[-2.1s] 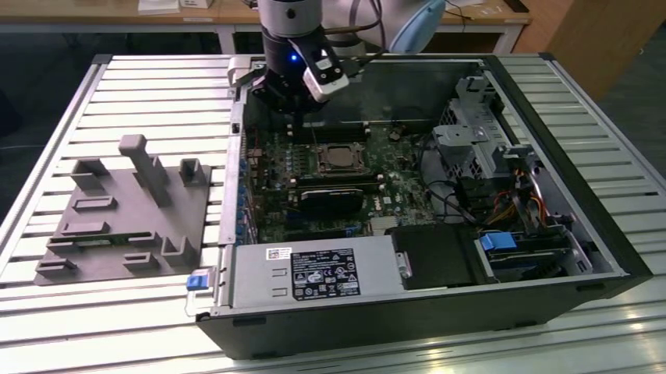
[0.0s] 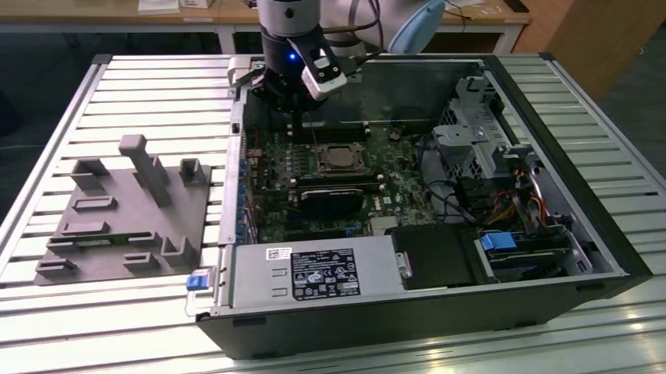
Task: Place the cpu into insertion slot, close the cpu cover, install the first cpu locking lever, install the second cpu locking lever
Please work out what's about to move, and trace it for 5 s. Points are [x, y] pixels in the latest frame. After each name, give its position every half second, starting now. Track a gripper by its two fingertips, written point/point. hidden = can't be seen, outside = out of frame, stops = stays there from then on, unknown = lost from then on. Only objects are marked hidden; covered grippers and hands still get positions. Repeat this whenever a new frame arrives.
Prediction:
first metal CPU locking lever: [313, 133] [313, 133] [313, 133] [313, 133] [313, 133] [314, 132] [318, 131] [333, 137] stops
gripper: [300, 127]/[299, 127] [301, 127]/[301, 127] [302, 125]/[302, 125] [303, 123]/[302, 123] [304, 122]/[304, 122] [308, 121]/[308, 121] [316, 120]/[316, 120] [327, 121]/[327, 121] stops

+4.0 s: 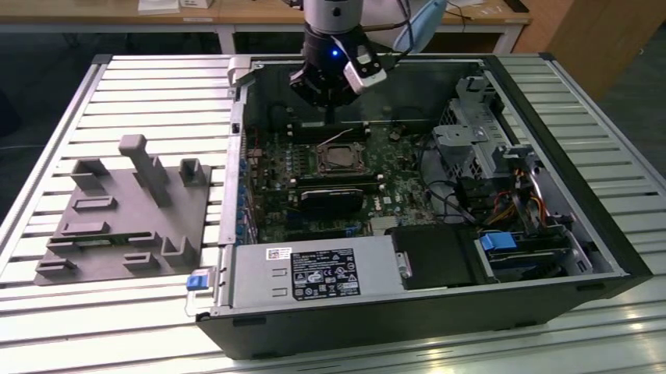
gripper: [331, 121]/[331, 121] [331, 120]/[330, 120] [331, 123]/[331, 123] [333, 125]/[332, 125] [334, 126]/[333, 126] [335, 127]/[335, 127] [338, 129]/[338, 129] [340, 130]/[339, 130] [341, 131]/[341, 131] stops

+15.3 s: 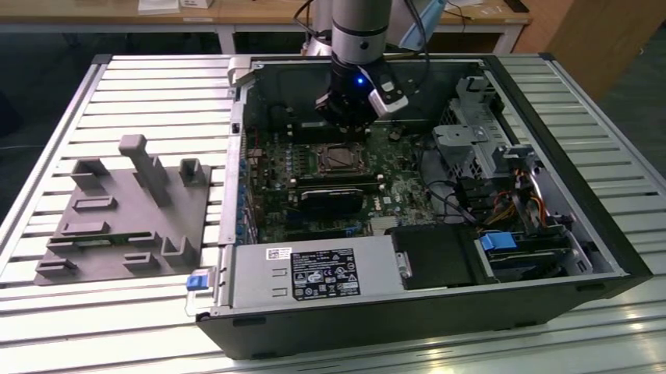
gripper: [351, 140]/[350, 140] [351, 141]/[350, 141] [351, 142]/[351, 142] [351, 143]/[351, 143] [351, 142]/[351, 142] [353, 135]/[352, 135] [353, 131]/[353, 132] [354, 136]/[354, 136] [355, 142]/[355, 142] [356, 146]/[355, 146] [356, 152]/[356, 152]

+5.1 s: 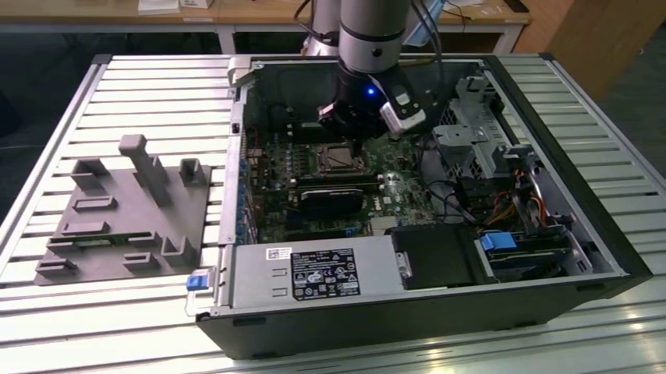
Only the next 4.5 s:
gripper: [357, 153]/[356, 153] [356, 157]/[356, 157] [349, 159]/[349, 159] [345, 162]/[345, 162] [339, 164]/[338, 164] [336, 168]/[336, 168] [334, 168]/[334, 168] [333, 170]/[333, 170] stops

